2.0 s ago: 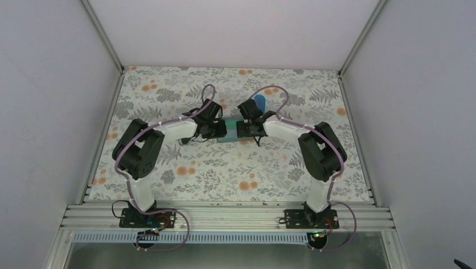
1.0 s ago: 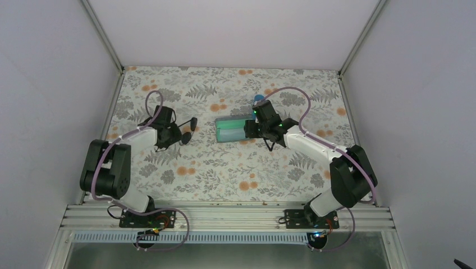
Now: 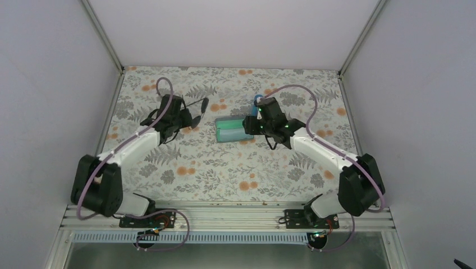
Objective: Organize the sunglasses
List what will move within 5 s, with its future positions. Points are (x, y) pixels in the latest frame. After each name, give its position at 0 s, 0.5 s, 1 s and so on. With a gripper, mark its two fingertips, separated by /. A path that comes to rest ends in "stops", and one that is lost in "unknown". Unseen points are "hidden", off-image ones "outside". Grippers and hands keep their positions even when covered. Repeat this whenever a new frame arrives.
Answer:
dark sunglasses: (197, 112) (204, 84) (217, 104) (220, 120) (221, 128) (220, 130) (220, 130) (219, 127) (222, 115) (240, 128) (250, 132)
robot's left gripper: (186, 116)/(186, 116) (190, 81)/(191, 81) (203, 89)/(203, 89) (212, 104)/(212, 105) (216, 110)/(216, 110) (217, 112)/(218, 112) (216, 109)/(218, 114) (201, 97)/(215, 125) (174, 90)/(199, 114) (189, 110)/(200, 110) (206, 123)/(207, 122)
robot's right gripper: (244, 123)/(257, 123) (241, 107)/(253, 107) (233, 107)/(237, 107) (231, 112)/(232, 112) (223, 123)/(223, 123) (221, 123)/(222, 124) (220, 126)/(220, 126) (220, 122)/(220, 123) (225, 110)/(225, 111) (244, 127)/(245, 127) (253, 129)/(253, 129)

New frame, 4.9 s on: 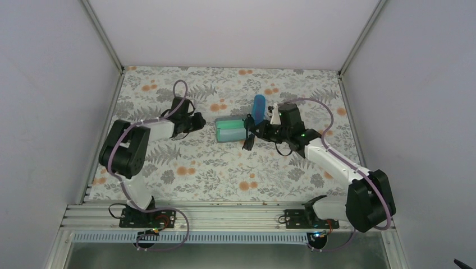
dark sunglasses: (249, 132) (253, 132) (259, 139) (259, 136) (258, 137) (257, 137) (258, 137) (256, 137) stops
grey glasses case with green lining: (234, 129) (234, 129) (247, 135) (251, 137) stops
robot's left gripper: (204, 122)/(205, 122) (215, 126)/(217, 126) (228, 139)/(230, 138) (235, 147)/(237, 147) (230, 147)/(232, 147) (230, 147)/(232, 147) (230, 147)/(232, 147) (230, 147)/(232, 147) (230, 147)/(232, 146) (225, 145)/(229, 145) (223, 143)/(228, 143)
robot's right gripper: (252, 129)/(252, 130) (255, 129)/(256, 130) (262, 137)/(263, 137) (263, 132)/(264, 133) (261, 135)/(262, 135) (261, 136)/(262, 137) (263, 135)/(264, 135) (258, 135)/(263, 138) (252, 132)/(258, 135) (250, 136)/(256, 139) (246, 146)/(249, 147)

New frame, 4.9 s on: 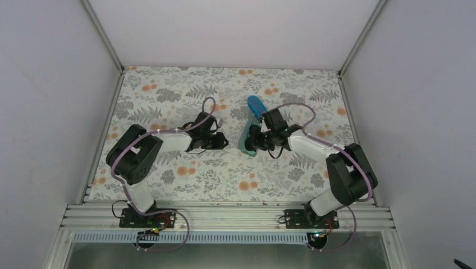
robot's left gripper: (224, 143)/(228, 143) (223, 144)/(227, 144) (223, 142)/(228, 142) (228, 125)/(234, 125) (238, 129)/(242, 129) (243, 133)/(247, 132) (244, 134)/(248, 133) (240, 131)/(247, 130) (193, 107)/(212, 103) (180, 122)/(200, 116) (183, 124)/(203, 119)
robot's right gripper: (248, 143)/(251, 144) (245, 153)/(246, 153) (244, 149)/(246, 149) (267, 140)/(269, 141) (263, 141)/(265, 141) (257, 138)/(258, 138) (255, 139)/(256, 139) (258, 140)/(262, 141) (242, 137)/(263, 139) (236, 147)/(257, 147) (238, 149)/(256, 149)

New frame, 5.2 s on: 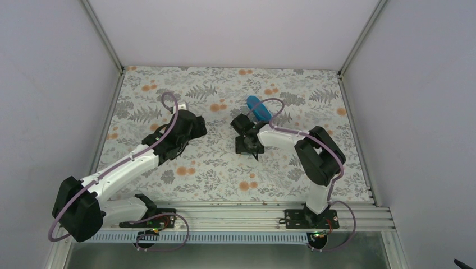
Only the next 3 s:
grey glasses case with green lining: (246, 137) (245, 128) (239, 111) (238, 114) stops
robot's left gripper: (183, 124)/(203, 119) (183, 124)/(203, 119) (181, 124)/(201, 118) (181, 123)/(201, 118) (180, 124)/(201, 119) (170, 112)/(194, 110) (128, 112)/(154, 111)
robot's right gripper: (240, 149)/(255, 149) (241, 143)/(256, 141) (237, 127)/(251, 123) (237, 127)/(251, 122) (235, 127)/(253, 121) (259, 110)/(282, 111) (318, 112)/(343, 122)

